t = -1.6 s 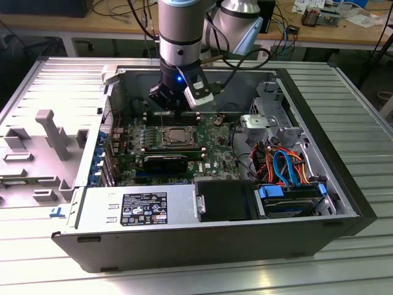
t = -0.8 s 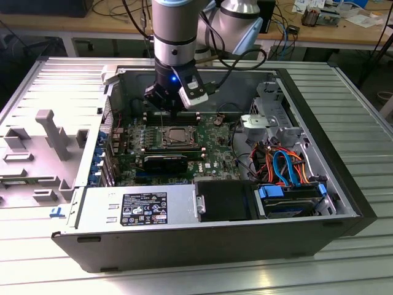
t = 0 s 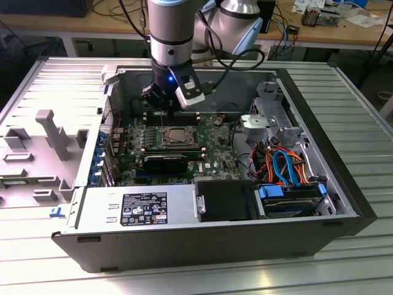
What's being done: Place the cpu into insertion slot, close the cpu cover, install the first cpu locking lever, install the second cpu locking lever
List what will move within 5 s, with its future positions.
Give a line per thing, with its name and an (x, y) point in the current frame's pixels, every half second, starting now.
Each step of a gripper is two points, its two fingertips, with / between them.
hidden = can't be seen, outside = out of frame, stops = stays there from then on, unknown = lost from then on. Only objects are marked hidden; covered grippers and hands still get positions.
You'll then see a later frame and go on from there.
gripper: (171, 119)/(171, 119) (171, 119)/(171, 119) (171, 119)/(171, 119) (168, 118)/(168, 118) (167, 118)/(167, 118) (167, 118)/(167, 118) (167, 118)/(167, 118) (166, 118)/(166, 118) (166, 117)/(166, 117) (165, 116)/(165, 116) (163, 116)/(162, 116)

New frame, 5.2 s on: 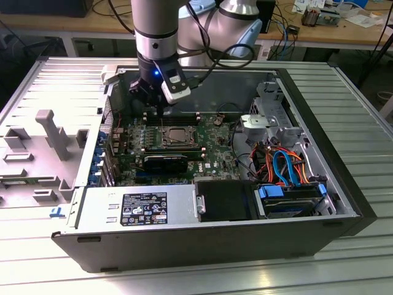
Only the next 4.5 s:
gripper: (161, 115)/(161, 115) (158, 115)/(158, 115) (157, 113)/(157, 113) (156, 111)/(156, 111) stops

